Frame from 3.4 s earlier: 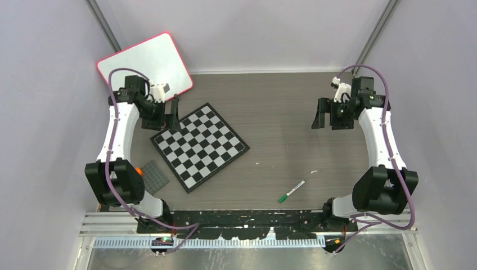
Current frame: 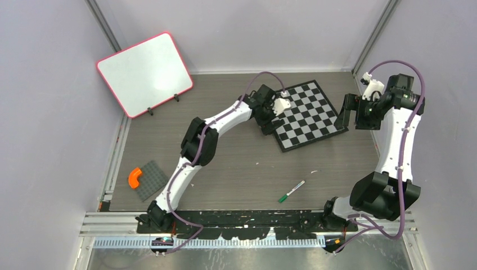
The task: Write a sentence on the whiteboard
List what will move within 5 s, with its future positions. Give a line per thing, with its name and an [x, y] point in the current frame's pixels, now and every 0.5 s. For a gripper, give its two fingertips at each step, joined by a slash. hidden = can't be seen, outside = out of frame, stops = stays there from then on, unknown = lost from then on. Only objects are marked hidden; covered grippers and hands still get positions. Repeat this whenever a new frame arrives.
checkerboard: [301, 114] [311, 112] stops
red-framed whiteboard: [145, 75] [145, 75] [145, 75] [145, 75] [145, 75] [146, 75] [155, 79] [173, 87] [187, 93] [201, 99] [206, 101]
robot's left gripper: [264, 117]/[272, 133] [261, 107]/[274, 119] [165, 96]/[184, 91] [142, 114]/[152, 108] [146, 114]/[153, 110] [150, 113]/[152, 112] [159, 119]/[161, 118] [189, 134]/[191, 133] [202, 142]/[208, 139] [217, 150]/[230, 150] [196, 110]/[215, 114]
robot's right gripper: [335, 124]/[355, 127] [330, 121]/[350, 123] [319, 118]/[338, 119] [321, 119]/[340, 120] [324, 120]/[343, 121] [324, 121]/[344, 121] [324, 121]/[344, 121] [322, 124]/[341, 125] [319, 126]/[338, 127] [298, 122]/[314, 121] [257, 118]/[267, 115]

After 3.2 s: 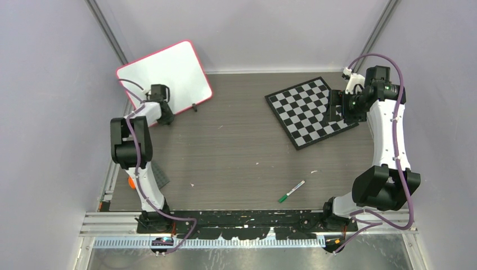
red-framed whiteboard: [164, 84] [178, 89] [192, 95] [206, 101] [206, 101] [206, 101] [210, 102] [215, 104] [221, 108] [224, 112] [224, 112]
robot's left gripper: [168, 122]/[170, 122] [194, 137]/[196, 136] [211, 144]/[221, 141] [217, 149]/[233, 151] [175, 96]/[195, 97] [157, 103]/[178, 101] [154, 107]/[175, 104] [155, 112]/[177, 110] [156, 114]/[177, 111] [159, 114]/[180, 112] [170, 114]/[187, 116]
robot's right gripper: [324, 121]/[343, 121] [321, 125]/[340, 126] [316, 125]/[335, 126] [284, 121]/[298, 119] [248, 117]/[258, 114] [236, 124]/[242, 121] [238, 124]/[240, 123] [246, 129]/[249, 128] [250, 136]/[252, 135] [250, 146]/[260, 139] [285, 166]/[290, 151]

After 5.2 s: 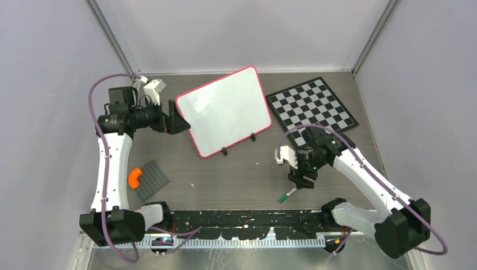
white marker: [292, 191] [292, 191] [289, 187] [276, 172] [271, 173] [270, 176] [266, 172] [254, 157] [245, 143] [247, 139] [257, 143]
green marker cap: [283, 198] [283, 198] [278, 190] [264, 169] [258, 166] hidden hidden hidden hidden hidden [246, 149]
robot's left gripper: [174, 121]/[190, 125] [175, 124]/[190, 128] [174, 127]/[190, 131] [176, 127]/[192, 135] [220, 152]/[221, 174] [254, 160]/[249, 174] [259, 167]/[258, 168] [243, 159]/[243, 161] [233, 149]/[234, 151] [236, 147]/[237, 148] [246, 146]/[246, 148]
robot's right gripper: [297, 187]/[297, 172] [298, 195]/[293, 182] [294, 189]/[293, 185] [282, 174]/[282, 173] [274, 175]/[274, 175] [272, 179]/[272, 179] [271, 178]/[273, 175] [271, 151]/[280, 147] [273, 136]/[282, 137] [265, 135]/[273, 137] [261, 140]/[267, 142]

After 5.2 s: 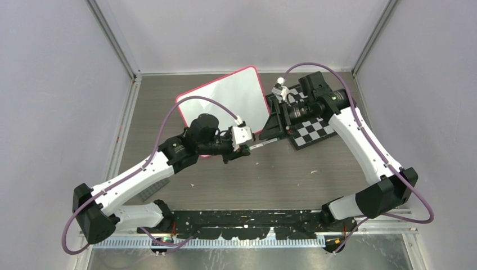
white marker: [260, 145] [264, 142] [265, 140] [265, 140] [266, 139] [268, 138] [287, 126] [296, 124] [304, 123] [307, 119] [302, 109]
green marker cap: [246, 149] [250, 146] [251, 144] hidden hidden hidden hidden hidden hidden hidden [233, 180]
robot's left gripper: [249, 150]/[250, 152] [254, 146]/[255, 148] [255, 143]/[255, 145] [257, 144]/[257, 147] [258, 144]/[258, 146] [258, 142]/[258, 144] [238, 158]/[238, 160] [232, 177]/[232, 179] [231, 179]/[231, 181] [230, 175]/[230, 186] [241, 143]/[245, 164]
robot's right gripper: [259, 138]/[266, 141] [259, 143]/[265, 144] [261, 143]/[265, 145] [260, 142]/[265, 143] [262, 141]/[264, 141] [266, 138]/[267, 139] [287, 125]/[288, 126] [293, 125]/[294, 126] [300, 125]/[301, 125] [304, 121]/[306, 121] [302, 112]/[304, 112]

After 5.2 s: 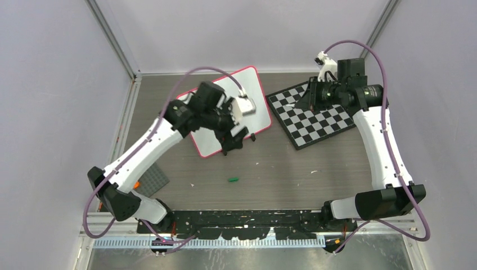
red-framed whiteboard: [224, 112] [224, 112] [224, 112] [227, 113] [231, 117] [236, 125] [238, 129] stops
white marker: [300, 105] [269, 101] [265, 100] [266, 101] [266, 104] [263, 108] [253, 110] [239, 115] [226, 120] [222, 121] [223, 122]
robot's left gripper: [235, 126]/[242, 146] [184, 92]/[199, 97] [185, 84]/[195, 84] [207, 89]/[212, 88] [217, 97]/[218, 97] [222, 107]/[223, 107] [222, 112]/[226, 112] [203, 109]/[208, 108] [206, 112]/[208, 112] stops
robot's right gripper: [296, 106]/[298, 106] [266, 100]/[267, 100] [262, 101]/[264, 100] [263, 99]/[264, 98] [263, 103]/[265, 102] [260, 107]/[261, 106] [250, 110]/[251, 108] [229, 117]/[231, 116] [218, 122]/[219, 121] stops

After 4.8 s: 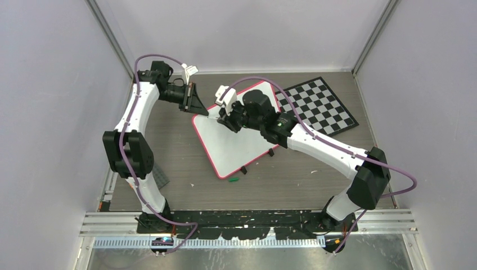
white marker: [223, 121] [223, 123] [222, 124] [221, 124] [220, 124] [218, 123] [216, 123] [216, 128] [220, 131] [224, 136] [225, 133]
robot's left gripper: [208, 113]/[208, 113] [203, 113]/[207, 113] [197, 117]/[201, 117] stops
robot's right gripper: [218, 120]/[220, 118] [220, 122]/[221, 120] [219, 122]/[220, 120] [217, 123]/[218, 122] [216, 123]/[218, 121] [215, 122]/[216, 120] [211, 122]/[212, 121] [212, 126]/[213, 124] [217, 130]/[218, 128] [221, 135]/[222, 133] [215, 134]/[216, 132]

